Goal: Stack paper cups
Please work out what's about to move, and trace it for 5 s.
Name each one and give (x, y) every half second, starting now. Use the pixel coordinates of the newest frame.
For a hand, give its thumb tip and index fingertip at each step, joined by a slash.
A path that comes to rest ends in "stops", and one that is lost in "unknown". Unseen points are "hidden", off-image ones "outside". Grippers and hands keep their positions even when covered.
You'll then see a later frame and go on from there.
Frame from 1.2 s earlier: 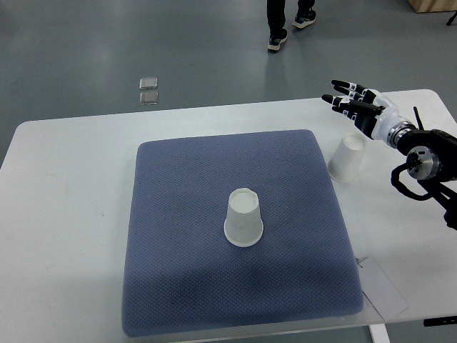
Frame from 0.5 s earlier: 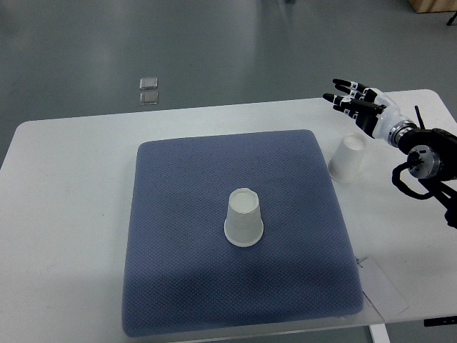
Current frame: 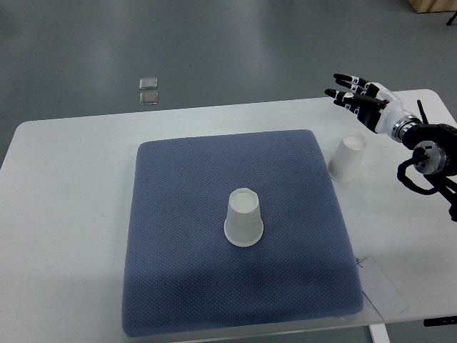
white paper cup: (347, 158) (347, 158) (347, 158) (347, 158) (347, 158) (347, 158) (347, 158) (347, 158) (348, 159) (345, 133) (328, 99)
black and white robot hand: (326, 91)/(334, 76) (330, 93)/(336, 74) (335, 94)/(338, 73) (338, 116)/(333, 90) (341, 146)/(327, 119) (347, 154)/(332, 129) (352, 157)/(338, 132) (355, 162)/(341, 137) (353, 166)/(341, 141) (350, 140)/(340, 116) (334, 107)/(322, 81)

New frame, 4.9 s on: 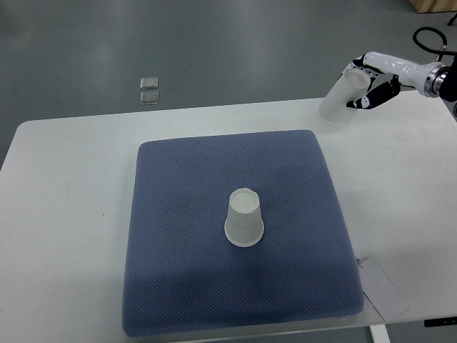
white paper cup: (343, 97) (268, 107) (238, 146) (240, 164) (246, 173) (245, 179) (245, 183) (244, 197) (244, 211) stops
black and white robot hand: (347, 105)/(339, 79) (280, 114)/(253, 89) (251, 151)/(222, 130) (252, 168)/(224, 148) (258, 177)/(231, 158) (257, 183)/(230, 164) (260, 188)/(229, 168) (266, 180)/(233, 156) (276, 138)/(249, 109) (302, 87)/(297, 55) (309, 88)/(319, 63)

